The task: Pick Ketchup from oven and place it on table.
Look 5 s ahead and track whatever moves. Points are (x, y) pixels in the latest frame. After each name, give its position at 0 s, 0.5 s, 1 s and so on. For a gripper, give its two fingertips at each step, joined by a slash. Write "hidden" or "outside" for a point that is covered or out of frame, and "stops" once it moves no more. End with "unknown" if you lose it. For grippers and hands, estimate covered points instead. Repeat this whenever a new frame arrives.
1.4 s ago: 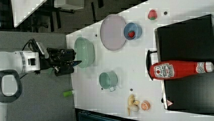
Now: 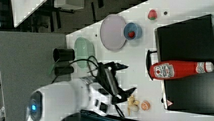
red ketchup bottle: (181, 70) (181, 70) (181, 70) (176, 66) (159, 59) (135, 57) (135, 62) (136, 67) (136, 68) (133, 61) (133, 60)
black two-finger gripper: (128, 67)/(136, 88) (147, 58)/(156, 81) (161, 61)/(165, 80) (160, 60)/(163, 77) (145, 57)/(149, 74) (123, 55)/(128, 71) (125, 60)/(130, 74) (127, 65)/(131, 77) (127, 66)/(130, 77) (120, 58)/(124, 71) (97, 58)/(102, 74)

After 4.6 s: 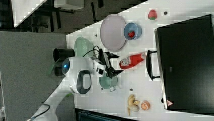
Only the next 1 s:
black two-finger gripper: (119, 56)/(123, 71) (93, 57)/(98, 74) (57, 55)/(64, 74)

